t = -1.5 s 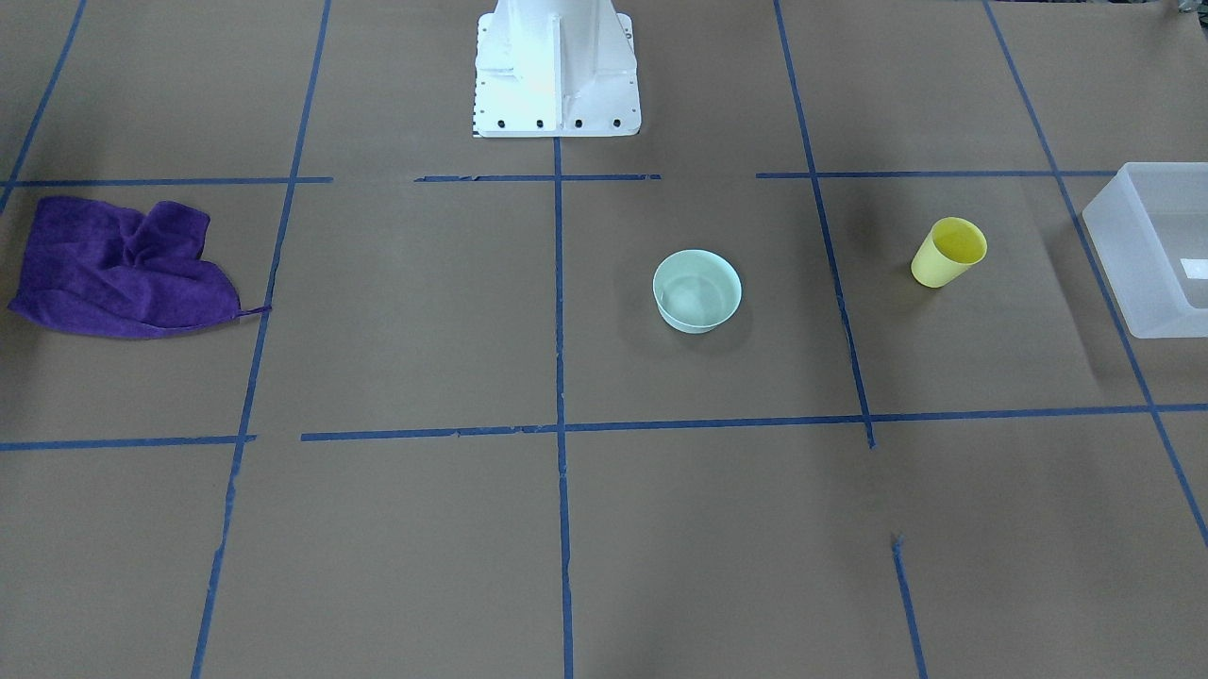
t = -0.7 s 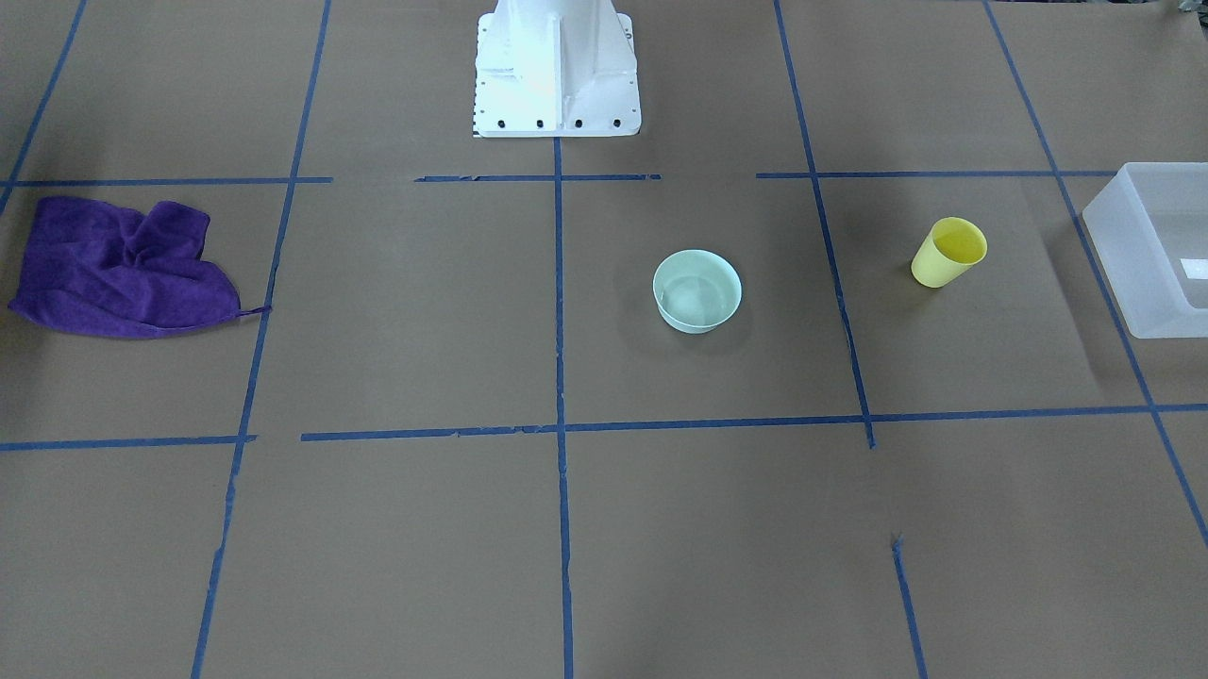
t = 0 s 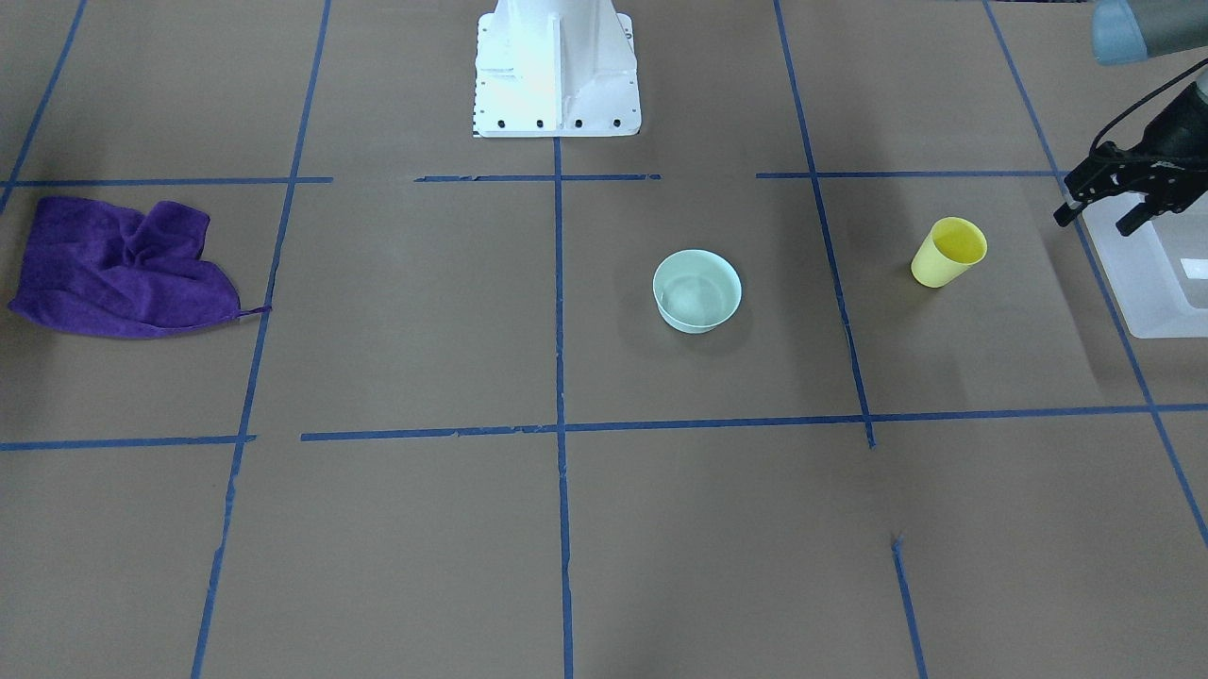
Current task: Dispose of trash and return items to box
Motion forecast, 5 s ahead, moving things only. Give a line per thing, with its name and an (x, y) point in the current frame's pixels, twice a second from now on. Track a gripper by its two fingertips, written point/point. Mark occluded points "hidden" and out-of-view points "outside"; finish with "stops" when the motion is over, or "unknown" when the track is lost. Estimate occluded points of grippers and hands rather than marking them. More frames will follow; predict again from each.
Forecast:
yellow plastic cup: (948, 253) (948, 253) (948, 253) (948, 253) (948, 253) (947, 251) (942, 240) (942, 229) (961, 224) (1002, 227) (1094, 248)
robot's left gripper: (1117, 235)/(1059, 225) (1042, 239)/(991, 233) (1011, 244)/(964, 240) (996, 251)/(958, 248) (987, 257)/(957, 255) (979, 259)/(953, 257) (960, 259)/(958, 259) (957, 234)/(955, 234) (973, 227)/(971, 227) (1008, 234)/(1006, 233) (1116, 257)/(1114, 257)
robot's right gripper: outside outside outside outside outside outside outside outside outside (29, 276)/outside (132, 271)/(58, 295)

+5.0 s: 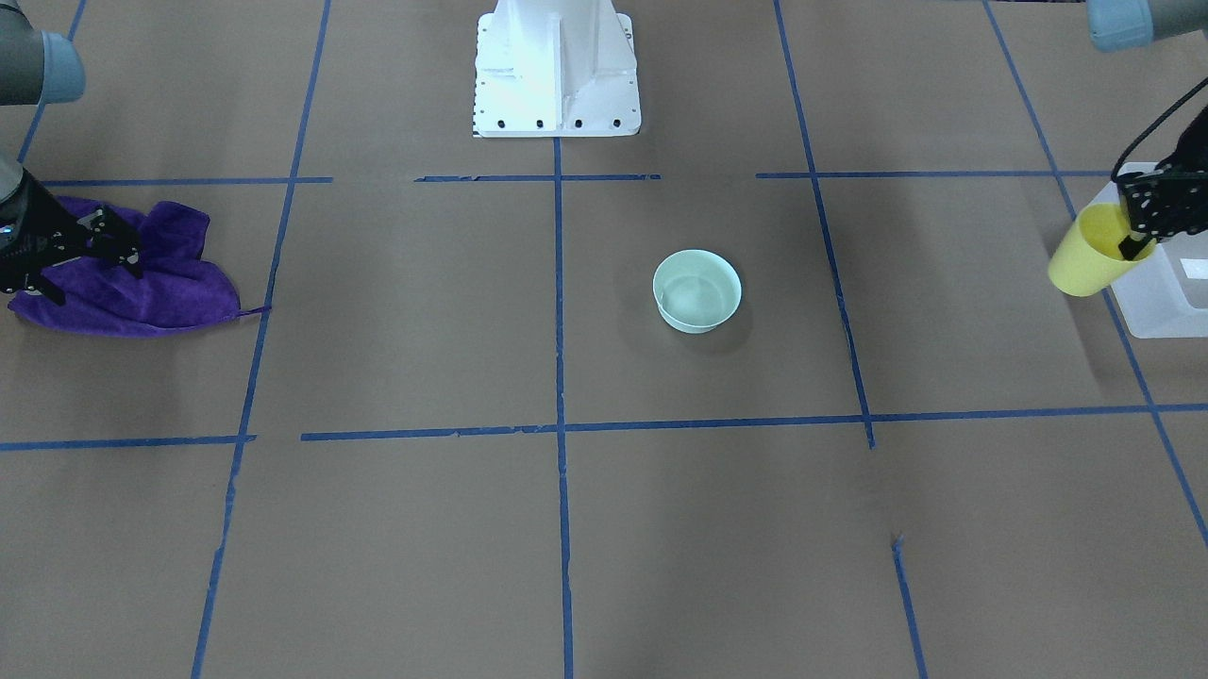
yellow plastic cup: (1099, 249) hidden hidden hidden hidden hidden hidden hidden (1198, 252) (1189, 248) (1183, 255)
purple cloth: (119, 272) (119, 272) (119, 272) (119, 272) (119, 273) (118, 279) (104, 282) (61, 279) (24, 283) (10, 297) (17, 307)
robot's left gripper: (1126, 258)/(1124, 258) outside outside outside outside outside outside outside outside (1206, 256)/(1206, 256) outside/(1190, 254)
robot's right gripper: (133, 270)/(60, 294) (141, 253)/(71, 277) (149, 245)/(82, 269) (159, 250)/(93, 274) (145, 258)/(95, 276) (114, 270)/(110, 271) (72, 270)/(67, 271) (3, 257)/outside outside outside outside

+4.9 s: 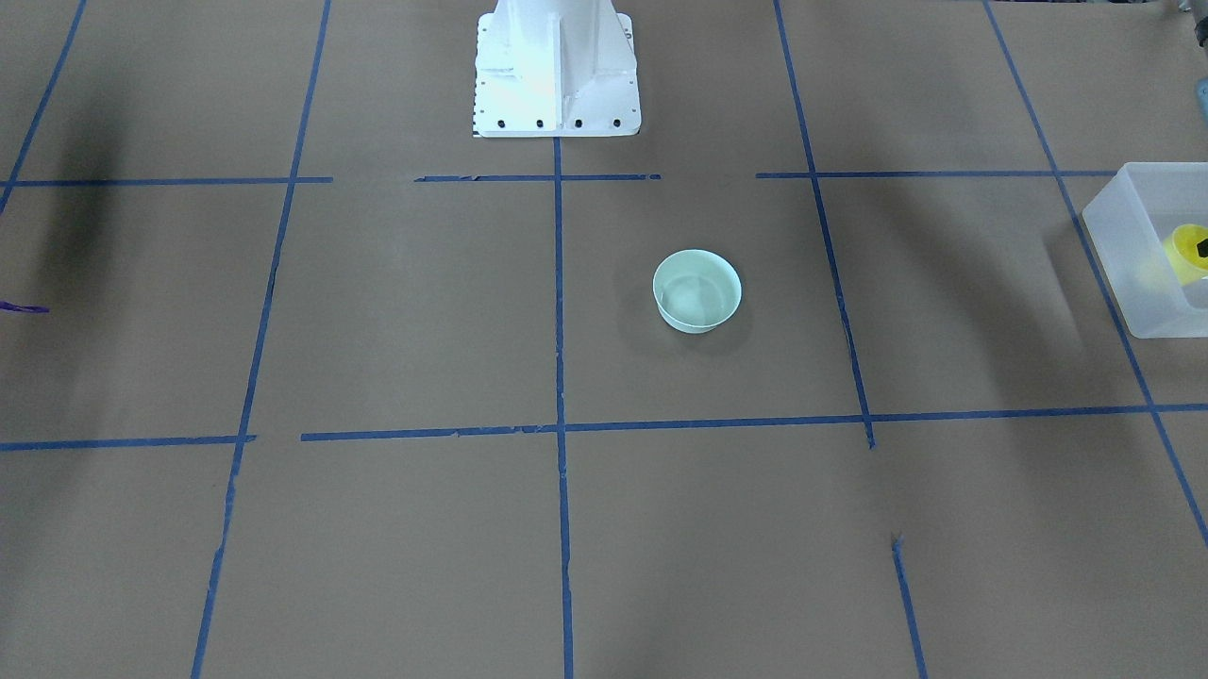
robot's left gripper: outside/(1194, 255) outside/(1197, 227) outside outside/(1146, 244) (1086, 259)/(1026, 254) (954, 251)/(902, 244) (843, 241)/(792, 237) (776, 255)/(721, 260) (747, 264)/(696, 274) (738, 273)/(706, 280) (723, 274)/(722, 274)

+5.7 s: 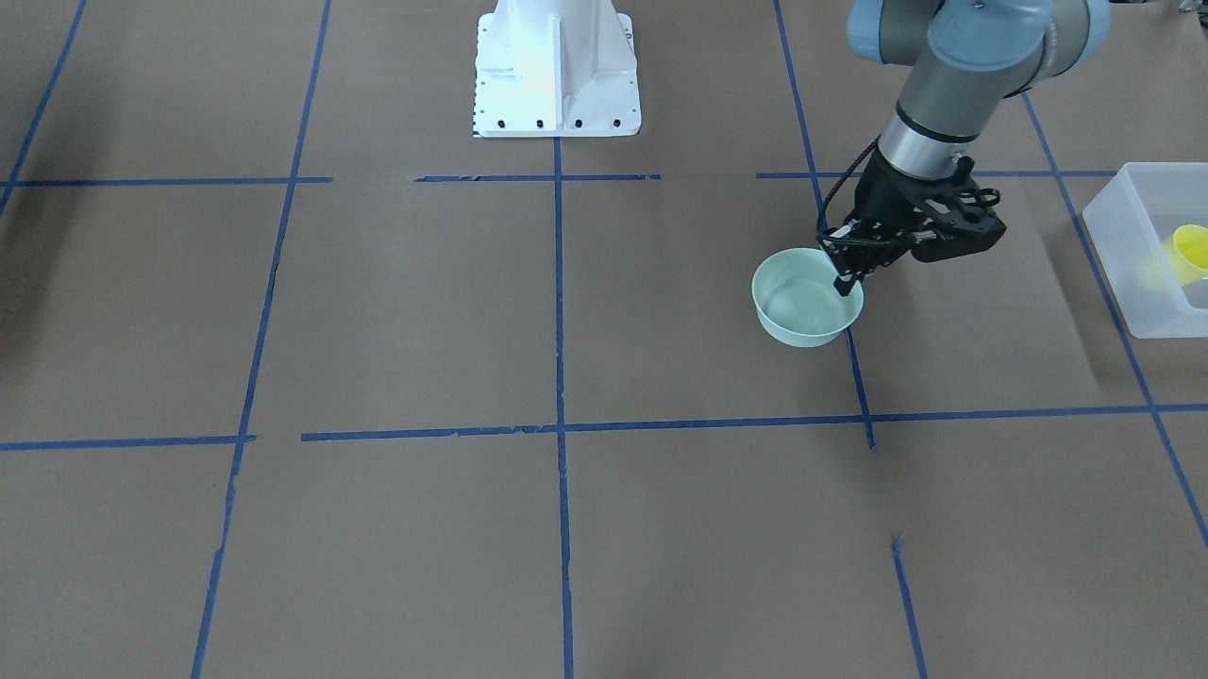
pale green bowl: (806, 296) (930, 300) hidden hidden hidden hidden hidden hidden hidden hidden hidden
robot's left gripper: (839, 291)/(837, 291) (959, 301)/(957, 301) (1163, 301)/(1161, 301) outside outside outside outside outside outside outside outside

